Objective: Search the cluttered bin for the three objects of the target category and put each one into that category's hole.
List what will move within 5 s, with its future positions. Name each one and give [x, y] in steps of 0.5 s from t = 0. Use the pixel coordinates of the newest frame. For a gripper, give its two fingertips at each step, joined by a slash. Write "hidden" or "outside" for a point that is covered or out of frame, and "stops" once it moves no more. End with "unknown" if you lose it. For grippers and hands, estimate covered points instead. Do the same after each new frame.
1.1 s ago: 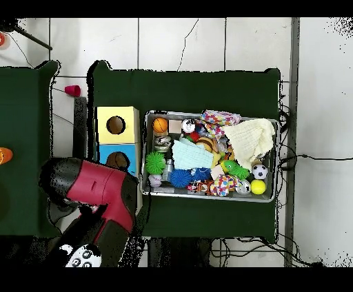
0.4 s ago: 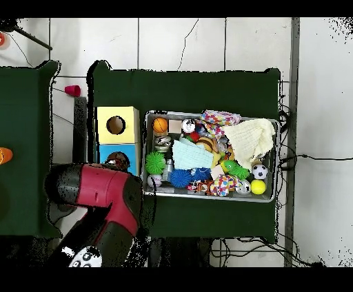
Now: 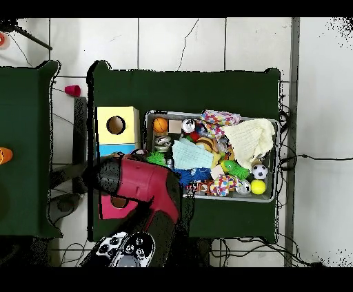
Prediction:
light blue cloth: [191, 155] [191, 155] [191, 155] [192, 154] [194, 155] stops
gripper: [157, 156]/[162, 167] [184, 152]/[190, 163] [188, 155]/[195, 164] [194, 159]/[201, 167] [208, 165]/[216, 172] [214, 159]/[222, 167] [221, 150]/[228, 158] [220, 143]/[227, 152] [214, 136]/[222, 144] [214, 129]/[221, 136] [215, 127]/[222, 134]

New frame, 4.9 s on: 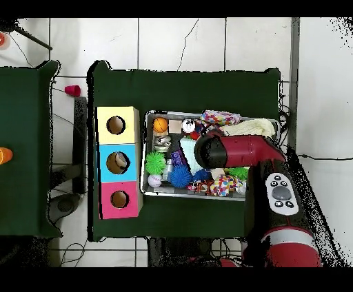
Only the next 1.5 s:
gripper: [215, 127]/[222, 134] [212, 130]/[220, 138] [218, 133]/[225, 140] [225, 137]/[232, 145]

